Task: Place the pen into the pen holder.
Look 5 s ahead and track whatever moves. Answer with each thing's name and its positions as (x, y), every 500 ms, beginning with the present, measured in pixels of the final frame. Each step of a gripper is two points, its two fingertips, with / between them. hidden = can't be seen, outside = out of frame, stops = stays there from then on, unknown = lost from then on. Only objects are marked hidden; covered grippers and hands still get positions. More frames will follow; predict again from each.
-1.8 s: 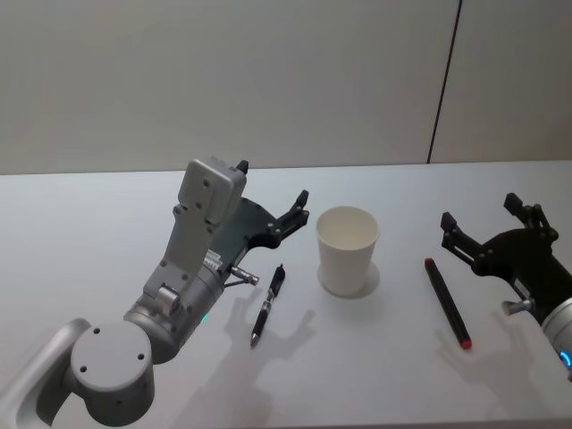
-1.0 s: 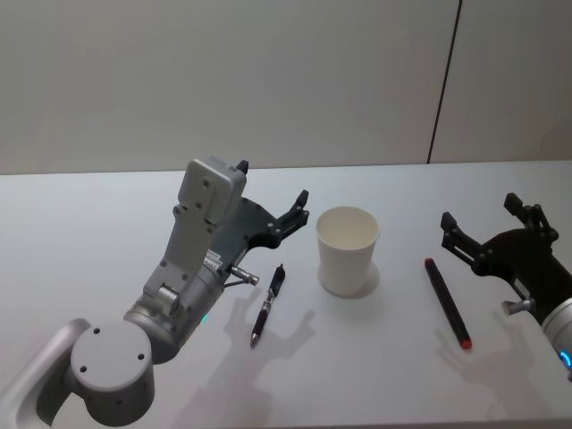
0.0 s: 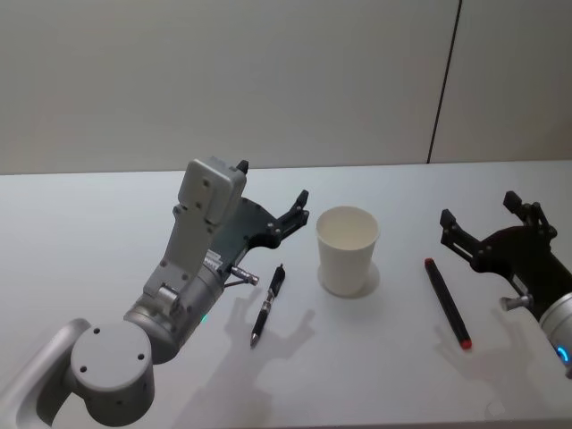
black marker with red ends: (448, 303) (448, 303) (448, 303) (448, 303) (448, 303) (448, 303) (448, 303) (448, 303) (445, 300) (439, 290) (433, 245)
robot's right gripper: (444, 216)/(504, 197) (444, 214)/(503, 200) (444, 242)/(500, 232) (447, 263)/(502, 256) (436, 264)/(489, 259) (415, 268)/(465, 262) (401, 271)/(451, 263) (412, 274)/(443, 269) (423, 276)/(437, 275) (417, 258)/(427, 257) (413, 219)/(423, 217)

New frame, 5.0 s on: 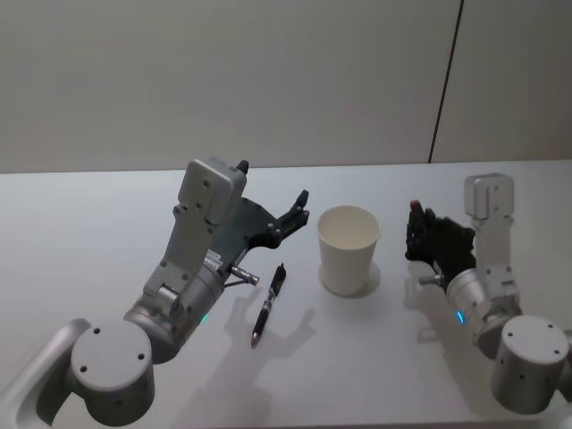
black marker with red ends: (433, 245) (435, 205) (431, 170) (407, 168) (383, 166) (367, 161) (351, 161) (339, 194) (339, 238) (343, 255) (344, 256)
robot's right gripper: (413, 219)/(423, 217) (414, 177)/(425, 174) (409, 144)/(420, 141) (384, 143)/(394, 139) (363, 140)/(373, 136) (346, 132)/(356, 128) (329, 133)/(338, 128) (322, 136)/(331, 132) (313, 139)/(341, 127) (308, 142)/(356, 122) (330, 131)/(379, 116)

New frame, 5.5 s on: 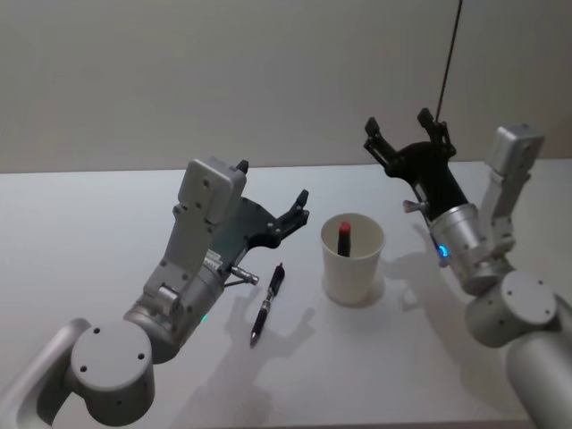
robot's left gripper: (243, 166)/(300, 195) (243, 166)/(300, 195) (243, 166)/(300, 195) (243, 166)/(300, 195) (243, 166)/(300, 195) (243, 166)/(300, 195) (243, 166)/(300, 195) (243, 166)/(300, 195) (242, 174)/(298, 203) (236, 196)/(290, 223) (235, 225)/(288, 248)
robot's right gripper: (371, 122)/(421, 113) (402, 120)/(456, 113) (432, 150)/(488, 143) (467, 178)/(525, 173) (499, 194)/(559, 193) (510, 200)/(570, 200) (513, 202)/outside stops

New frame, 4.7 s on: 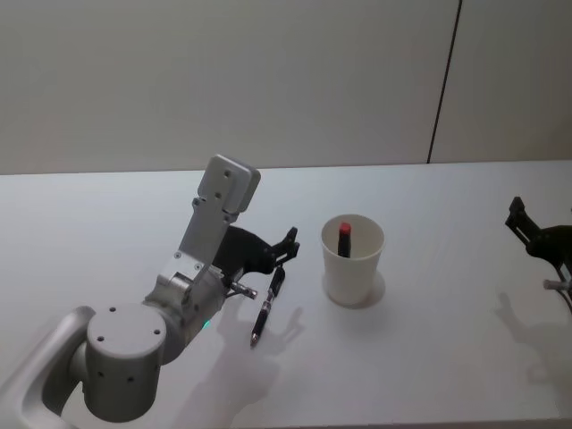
black ballpoint pen: (267, 305) (267, 305) (267, 305) (267, 305) (267, 305) (267, 305) (267, 305) (267, 305) (264, 305) (252, 294) (237, 247)
robot's left gripper: (236, 208)/(289, 233) (236, 237)/(288, 259) (239, 257)/(291, 277) (236, 267)/(288, 287) (234, 281)/(283, 302) (233, 295)/(282, 315) (237, 304)/(277, 319) (248, 314)/(265, 321) (250, 320)/(258, 323) (239, 308)/(246, 310) (223, 262)/(231, 265)

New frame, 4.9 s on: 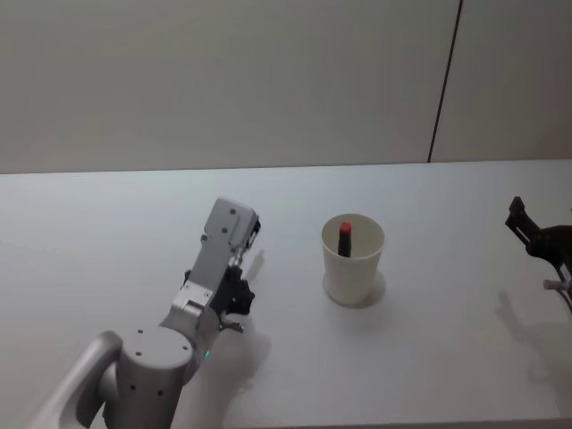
black ballpoint pen: (239, 256) (232, 208) (242, 157) (273, 117) (327, 95) (365, 85) (370, 84) (375, 83) (381, 81) stops
robot's left gripper: (226, 272)/(234, 275) (215, 226)/(223, 229) (220, 182)/(229, 185) (252, 143)/(261, 147) (301, 121)/(311, 126) (335, 113)/(344, 119) (345, 111)/(354, 117) stops
robot's right gripper: (514, 202)/outside (514, 202)/outside (514, 202)/outside (514, 202)/outside (514, 202)/outside (513, 202)/outside (501, 194)/(559, 191) (477, 178)/(531, 169) (448, 155)/(495, 139) (432, 132)/(474, 112) (424, 100)/(464, 82)

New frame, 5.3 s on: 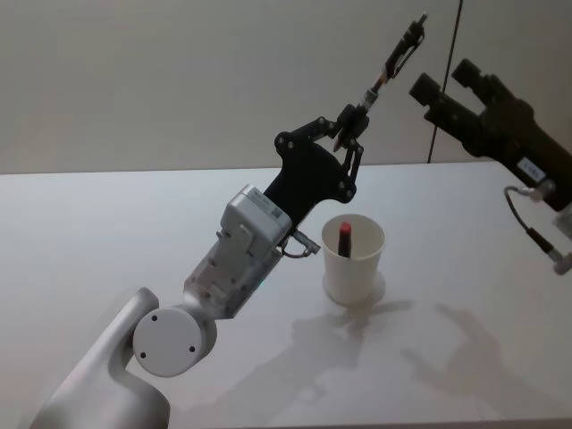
black ballpoint pen: (381, 81) (381, 81) (381, 81) (381, 81) (380, 78) (380, 74) (382, 70) (396, 74) (418, 87) (430, 109) (432, 133)
robot's left gripper: (349, 110)/(358, 117) (349, 110)/(358, 117) (349, 110)/(358, 117) (349, 110)/(358, 117) (349, 110)/(358, 117) (343, 101)/(369, 121) (329, 90)/(383, 132) (325, 88)/(386, 135) stops
robot's right gripper: (416, 84)/(457, 68) (401, 66)/(442, 52) (389, 55)/(427, 43) (387, 43)/(407, 36) (392, 36)/(398, 34) (393, 29)/(399, 27) (395, 24)/(401, 22) (408, 29)/(415, 27) (433, 44)/(440, 42) (444, 71)/(451, 68) (439, 99)/(446, 95)

